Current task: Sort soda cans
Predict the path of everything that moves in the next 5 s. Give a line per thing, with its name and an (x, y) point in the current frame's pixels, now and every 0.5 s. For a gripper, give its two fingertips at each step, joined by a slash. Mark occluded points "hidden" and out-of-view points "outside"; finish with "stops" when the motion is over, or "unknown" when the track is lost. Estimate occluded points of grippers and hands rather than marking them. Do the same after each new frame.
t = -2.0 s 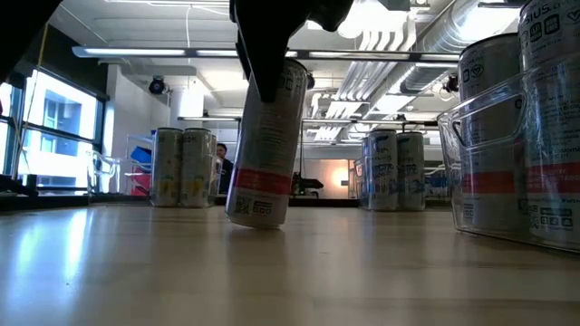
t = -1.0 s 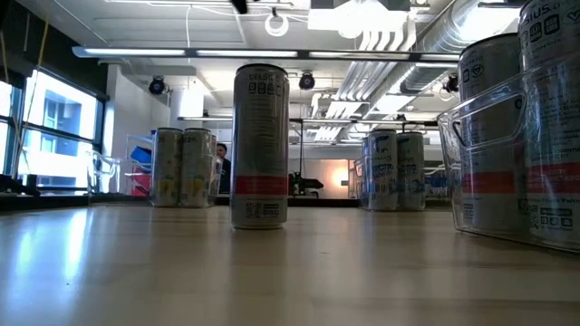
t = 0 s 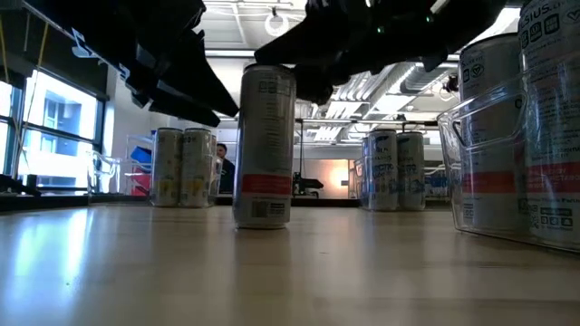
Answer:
white can with red band: (265, 146) (270, 147) (275, 148) (286, 100) (295, 62) hidden hidden hidden hidden hidden hidden
robot's left gripper: (219, 123)/(236, 114) (225, 122)/(242, 110) (225, 121)/(242, 110) (225, 121)/(243, 109) (221, 111)/(241, 99) (220, 104)/(243, 90) (222, 102)/(245, 87) stops
robot's right gripper: (259, 57)/(260, 86) (256, 60)/(254, 89) (262, 74)/(261, 101) (265, 74)/(260, 91) outside outside outside outside outside outside outside

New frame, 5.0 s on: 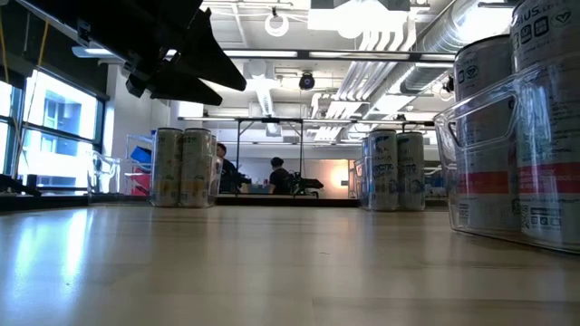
white can with red band: (558, 120) (548, 120) stops
clear bin of orange-print cans: (155, 179) (155, 179) (155, 179) (155, 179) (155, 179) (155, 179) (155, 179) (155, 179) (155, 179) (161, 179) (182, 180)
white can with orange fruit print: (167, 168) (167, 168) (167, 168) (167, 168) (167, 168) (167, 168) (167, 168) (167, 168) (167, 168) (171, 167) (188, 167)
white can with orange fruit print: (196, 168) (196, 168) (196, 168) (196, 168) (196, 168) (196, 168) (196, 168) (196, 168) (196, 168) (200, 167) (215, 166)
white can with orange fruit print: (204, 169) (204, 169) (204, 169) (204, 169) (204, 169) (204, 169) (204, 169) (204, 169) (204, 169) (209, 169) (229, 168)
robot's left gripper: (222, 100)/(245, 86) (222, 100)/(245, 86) (222, 100)/(245, 86) (222, 100)/(245, 86) (222, 100)/(245, 86) (223, 100)/(246, 86) (254, 92)/(278, 80) (223, 141)/(240, 145) (216, 156)/(232, 164) (219, 162)/(230, 168) (235, 163)/(243, 167)
robot's right gripper: outside outside outside/(576, 65) outside/(575, 48) outside/(569, 3) outside outside outside outside stops

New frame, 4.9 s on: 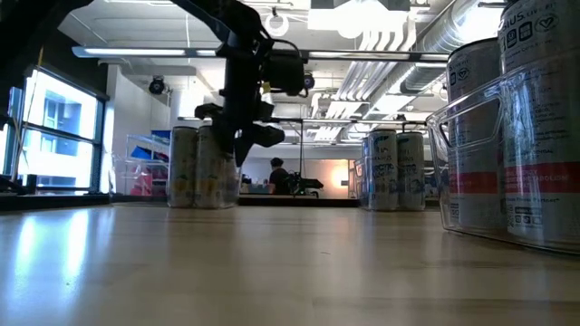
clear bin of orange-print cans: (176, 179) (206, 180) (232, 180) (255, 179) (259, 178) stops
white can with orange fruit print: (183, 167) (207, 166) (224, 166) (239, 165) hidden hidden hidden hidden hidden hidden hidden
white can with orange fruit print: (210, 167) (234, 166) (244, 164) (246, 163) (241, 161) stops
white can with orange fruit print: (223, 168) (252, 167) (271, 166) (281, 164) stops
robot's left gripper: (230, 164)/(238, 168) (252, 163)/(257, 166) (260, 161)/(261, 162) (246, 161)/(247, 163) (245, 155)/(246, 156) (245, 152)/(245, 154) (241, 148)/(240, 158) (242, 83)/(248, 86) (175, 72)/(189, 71) (147, 118)/(155, 117) (164, 113)/(172, 111)
robot's right gripper: outside outside outside outside outside outside outside outside (300, 21)/(298, 34) (299, 102)/(299, 102) (299, 144)/(299, 144)

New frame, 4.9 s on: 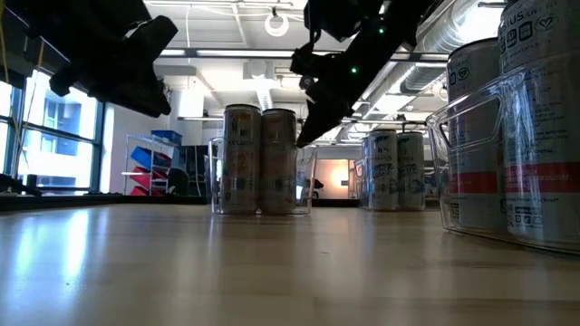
clear bin of orange-print cans: (263, 177) (263, 177) (245, 177) (227, 178) (209, 178) stops
white can with orange fruit print: (241, 159) (241, 159) (224, 160) (206, 160) (188, 160) stops
white can with orange fruit print: (278, 161) (278, 161) (261, 161) (243, 161) (226, 161) (221, 162) stops
robot's left gripper: (160, 113)/(168, 112) (166, 113)/(174, 111) (162, 126)/(170, 124) (169, 158)/(176, 158) (175, 188)/(176, 189) (162, 196)/(162, 196) (155, 195)/(155, 195) (156, 193)/(156, 193) (188, 165)/(188, 165) (195, 140)/(195, 140) (196, 139)/(196, 139)
robot's right gripper: (300, 145)/(300, 145) (322, 135)/(322, 135) (318, 172)/(318, 172) (286, 176)/(286, 176) (262, 179)/(262, 179) (262, 183)/(262, 183) (296, 150)/(296, 150) (385, 42)/(385, 42) (482, 11)/(482, 11) (511, 72)/(507, 74) (499, 110)/(497, 105)

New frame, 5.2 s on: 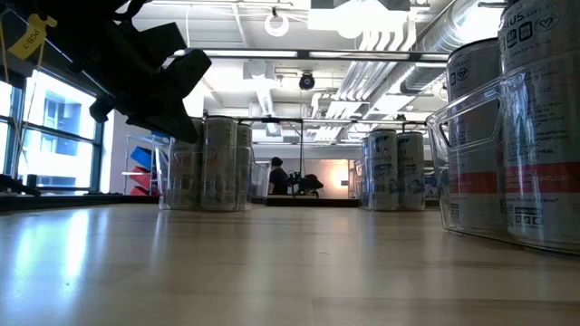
white can with red band: hidden hidden hidden hidden (461, 127) (421, 128) (416, 129) (402, 132) (378, 137) (359, 141) (359, 141)
white can with red band: (481, 136) (481, 136) (468, 136) (404, 138) (338, 139) (306, 139) (303, 139) (292, 139) (273, 138) (258, 137) (258, 137)
white can with red band: (546, 120) (546, 120) (531, 120) (456, 120) (382, 120) (348, 121) (345, 121) (341, 123) (334, 127) (329, 129) (329, 129)
clear bin of red-banded cans: (534, 158) (534, 158) (527, 159) (492, 161) (446, 163) (416, 163) (412, 163) (387, 163) (344, 163) (310, 163) (310, 163)
robot's left gripper: (196, 139)/(196, 139) (204, 136)/(204, 136) (205, 135)/(205, 135) (206, 135)/(207, 135) (209, 137)/(210, 137) (209, 139)/(210, 139) (209, 141)/(209, 141) (216, 132)/(217, 132) (260, 39)/(260, 39) (208, 7)/(208, 7) (252, 166)/(252, 166)
robot's right gripper: (492, 82)/(486, 83) outside/(573, 120) outside (557, 180)/(554, 180) (450, 182)/(449, 182) (401, 173)/(391, 170) (430, 107)/(415, 111) outside (492, 144)/(492, 144) (392, 129)/(392, 129) (447, 165)/(447, 165)

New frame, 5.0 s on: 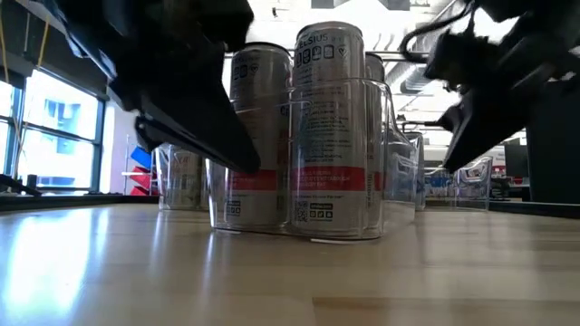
white can with red band: (359, 141) (338, 153) hidden hidden hidden hidden hidden hidden hidden hidden hidden
white can with red band: (258, 137) (265, 149) (270, 154) (275, 160) (276, 162) (276, 162) (256, 162) stops
white can with red band: (329, 129) (319, 146) (317, 152) (316, 159) (316, 161) (317, 161) (295, 162) stops
clear bin of red-banded cans: (310, 163) (295, 170) (295, 174) (294, 178) (294, 179) (295, 179) (273, 179) stops
clear bin of orange-print cans: (212, 178) (212, 178) (209, 178) (206, 178) (206, 178) (206, 178) (185, 178) stops
white can with orange fruit print: (186, 163) (186, 163) (183, 163) (180, 163) (179, 163) (179, 163) (158, 162) stops
white can with orange fruit print: (219, 163) (219, 163) (216, 163) (213, 163) (212, 163) (212, 163) (191, 163) stops
white can with orange fruit print: hidden (237, 167) (234, 167) (232, 167) (231, 167) (231, 167) (209, 167) stops
white can with blue print: (383, 170) (383, 170) (383, 170) (383, 170) (383, 170) (383, 170) (369, 170) stops
white can with blue print: (411, 171) (411, 171) (411, 171) (411, 171) (411, 171) (411, 171) (399, 171) stops
robot's left gripper: (252, 166)/(252, 166) (284, 169)/(284, 169) (291, 173)/(291, 173) (294, 165)/(294, 165) (296, 154)/(296, 154) (269, 111)/(269, 111) (250, 75)/(250, 75) (248, 74)/(248, 74) stops
robot's right gripper: (447, 165)/(447, 165) (375, 187)/(375, 187) (352, 171)/(352, 171) (357, 144)/(357, 144) (374, 165)/(374, 165) (348, 185)/(348, 185) (319, 184)/(319, 184) (334, 145)/(334, 145) (414, 137)/(415, 136) (416, 175)/(417, 170) (416, 185)/(415, 184)

